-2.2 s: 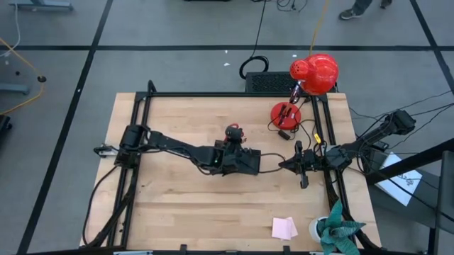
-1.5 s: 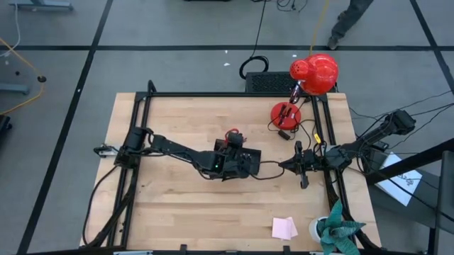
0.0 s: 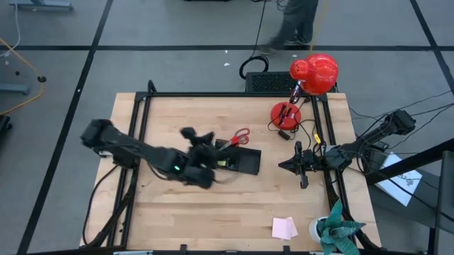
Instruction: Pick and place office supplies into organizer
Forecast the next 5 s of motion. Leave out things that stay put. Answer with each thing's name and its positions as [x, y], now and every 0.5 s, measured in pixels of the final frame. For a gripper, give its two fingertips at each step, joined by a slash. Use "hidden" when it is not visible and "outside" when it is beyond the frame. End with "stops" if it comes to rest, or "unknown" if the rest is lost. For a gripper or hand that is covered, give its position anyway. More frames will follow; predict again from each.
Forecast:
robot's left gripper: [215, 131]/[216, 132] [214, 158]/[214, 158] [211, 152]/[211, 154] [210, 147]/[211, 149] stops
robot's right gripper: [279, 165]/[279, 165] [278, 157]/[278, 154] [266, 159]/[268, 148] [247, 163]/[250, 152] [247, 149]/[253, 140] [247, 144]/[253, 138] [245, 143]/[250, 138] [245, 141]/[250, 136] [245, 141]/[248, 137] [244, 138]/[245, 138] [241, 138]/[242, 137]

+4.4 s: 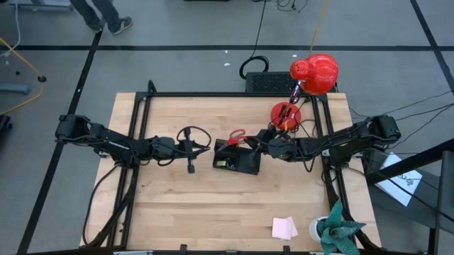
robot's right gripper: [245, 139]/[246, 137] [241, 138]/[242, 137] [242, 138]/[243, 137] [238, 142]/[239, 141] [235, 146]/[240, 135] [242, 163]/[244, 156] [248, 175]/[248, 175] [250, 172]/[250, 172] [248, 174]/[248, 174] [256, 193]/[256, 193] [267, 208]/[267, 208]

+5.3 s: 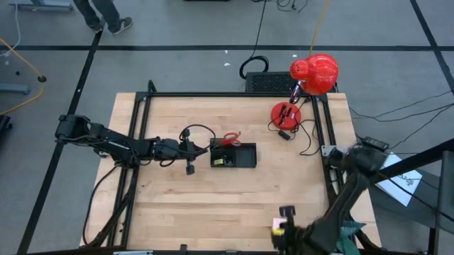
pink sticky note pad: [284, 228] [284, 228] [284, 228] [284, 228] [284, 225] [281, 219] [274, 209] [264, 190] [255, 171] [248, 157] [245, 149]
robot's right gripper: [278, 228]/[278, 228] [279, 232]/[279, 231] [281, 246]/[281, 235] [288, 241]/[288, 230] [288, 232]/[289, 222] [286, 225]/[286, 225] [282, 215]/[282, 215] [269, 201]/[269, 201] [253, 173]/[253, 173] [255, 158]/[255, 157] [251, 153]/[251, 153]

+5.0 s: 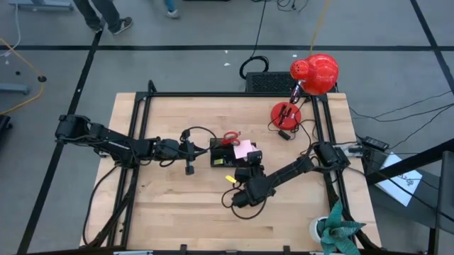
pink sticky note pad: [245, 149] [247, 150] [245, 150] [246, 154] [246, 156] stops
robot's left gripper: [207, 150]/[208, 152] [208, 150]/[208, 151] [207, 149]/[208, 151] [207, 150]/[208, 151] [207, 150]/[208, 151] [207, 150]/[208, 151] [209, 164]/[208, 166] [195, 176]/[195, 176] [195, 158]/[195, 158] [180, 152]/[180, 152] [187, 138]/[187, 138]
robot's right gripper: [251, 153]/[251, 153] [253, 153]/[253, 153] [252, 155]/[252, 155] [253, 161]/[253, 159] [253, 164]/[253, 162] [252, 164]/[252, 162] [244, 180]/[244, 180] [266, 174]/[266, 174] [272, 158]/[272, 158] [282, 151]/[282, 151] [283, 146]/[283, 146]

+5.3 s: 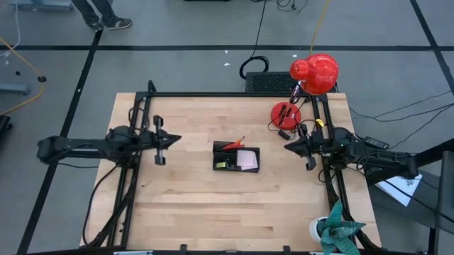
robot's left gripper: [182, 137]/[182, 137] [174, 140]/[174, 140] [177, 152]/[177, 152] stops

